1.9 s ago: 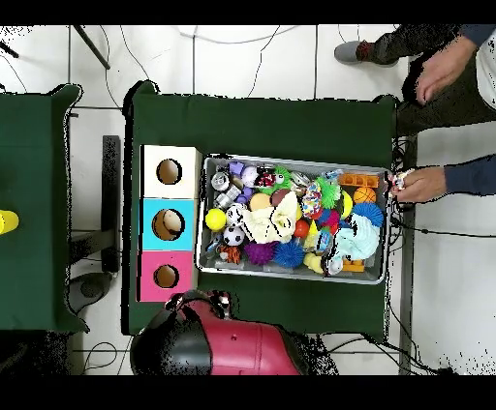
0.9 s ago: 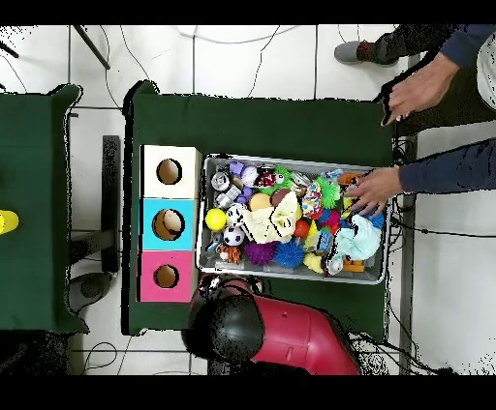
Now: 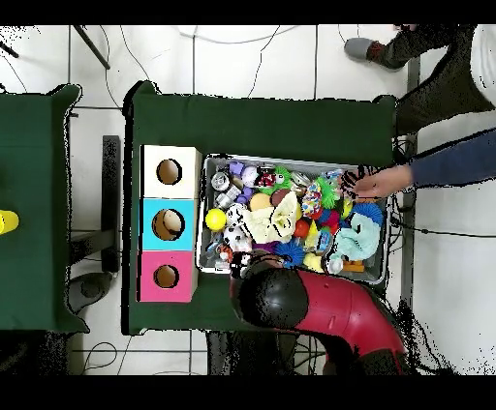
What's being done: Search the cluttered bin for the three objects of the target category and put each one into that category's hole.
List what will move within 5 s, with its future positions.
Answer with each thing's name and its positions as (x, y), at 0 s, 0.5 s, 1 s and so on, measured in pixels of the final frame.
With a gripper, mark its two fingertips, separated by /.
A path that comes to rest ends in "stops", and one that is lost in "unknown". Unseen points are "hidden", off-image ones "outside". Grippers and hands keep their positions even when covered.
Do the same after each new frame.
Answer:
pale patterned crumpled paper: (240, 239) (245, 245) stops
gripper: (253, 256)/(271, 256) (262, 245)/(280, 245) (263, 232)/(280, 231) (259, 211)/(274, 210) (257, 208)/(272, 207) (254, 215)/(269, 214) (258, 220)/(272, 218) (255, 221)/(269, 219) (253, 220)/(267, 217) (260, 215)/(260, 215) (259, 214)/(259, 214)

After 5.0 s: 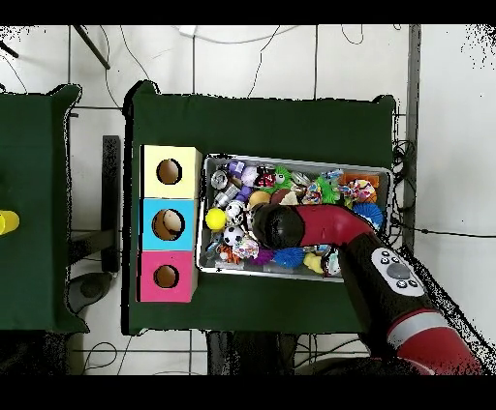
cream cloth: (270, 220) (275, 222) (288, 222) (302, 217) (311, 217) (314, 206) (317, 190) (318, 179) (315, 180) (305, 184) (286, 193)
gripper: (259, 214)/(259, 214) (264, 213)/(264, 213) (291, 212)/(291, 212) (311, 208)/(311, 208) (320, 203)/(320, 203) (326, 188)/(326, 188) (336, 172)/(336, 172) (340, 155)/(340, 155) (340, 155)/(340, 155) (325, 178)/(325, 178) (290, 191)/(290, 191)

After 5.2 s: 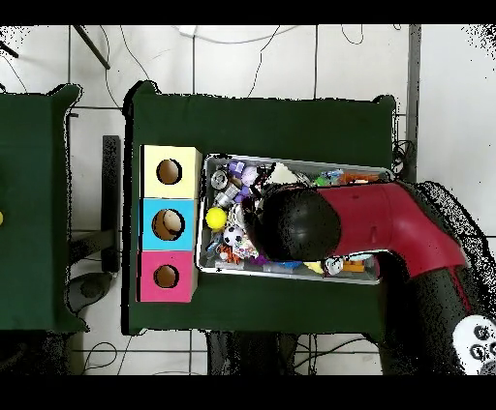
cream cloth: (281, 196) (262, 207) (254, 216) stops
gripper: (275, 197)/(275, 197) (260, 214)/(260, 214) (251, 215)/(270, 208) (257, 217)/(276, 211) (275, 210)/(293, 206) (311, 219)/(329, 217) (330, 232)/(347, 231) (331, 235)/(347, 233) (329, 244)/(344, 242) (317, 249)/(332, 246) (313, 249)/(327, 246)

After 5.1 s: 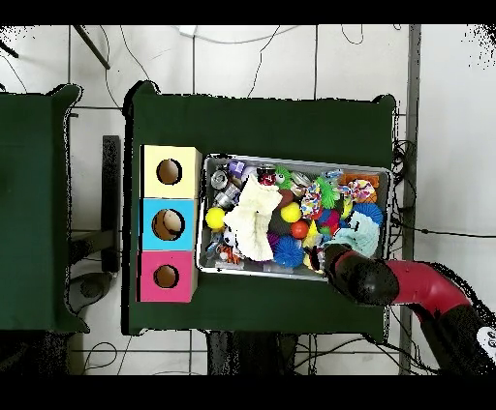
light blue cloth: (357, 237) (356, 237) (353, 236) (346, 235) (329, 242) hidden hidden hidden hidden hidden (221, 189)
gripper: (313, 247)/(327, 244) (318, 241)/(318, 241) (314, 243)/(314, 243) (320, 243)/(320, 243) (314, 248)/(314, 248) (306, 244)/(306, 244) (299, 233)/(299, 233) (284, 230)/(284, 230) (245, 221)/(245, 221) (210, 202)/(210, 202) (203, 190)/(224, 181)

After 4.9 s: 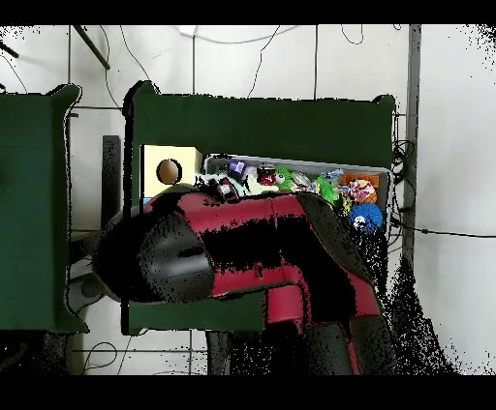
gripper: (205, 193)/(218, 187) (205, 182)/(227, 174) (212, 177)/(234, 170) (236, 186)/(257, 181) (262, 206)/(282, 203) (280, 245)/(298, 243) (298, 266)/(315, 265) (296, 279)/(311, 277) (280, 291)/(294, 288) (273, 295)/(286, 292) (283, 286)/(298, 284)

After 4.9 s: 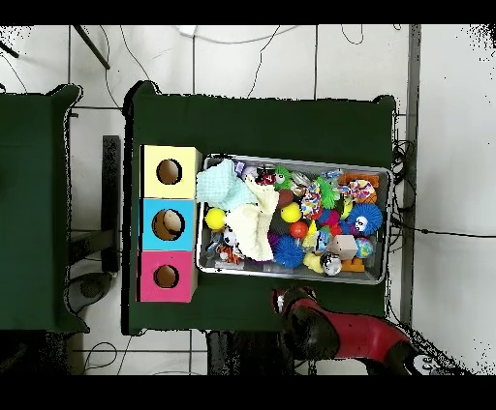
red ball: (299, 229) (299, 229) (299, 229) (299, 229) (299, 229) (299, 229) (299, 229) (298, 230) (287, 232) (274, 231) (271, 226)
blue and silver crushed can: (323, 240) (323, 240) (323, 240) (323, 240) hidden hidden (323, 240) (323, 240) (312, 241) (305, 237) (299, 234)
gripper: (281, 288)/(295, 285) (293, 277)/(308, 275) (289, 264)/(305, 262) (288, 245)/(303, 243) (298, 234)/(313, 232) (306, 228)/(321, 226) (317, 234)/(331, 232) (322, 247)/(337, 244) (316, 249)/(330, 246) (314, 244)/(322, 242) (315, 241)/(315, 241)

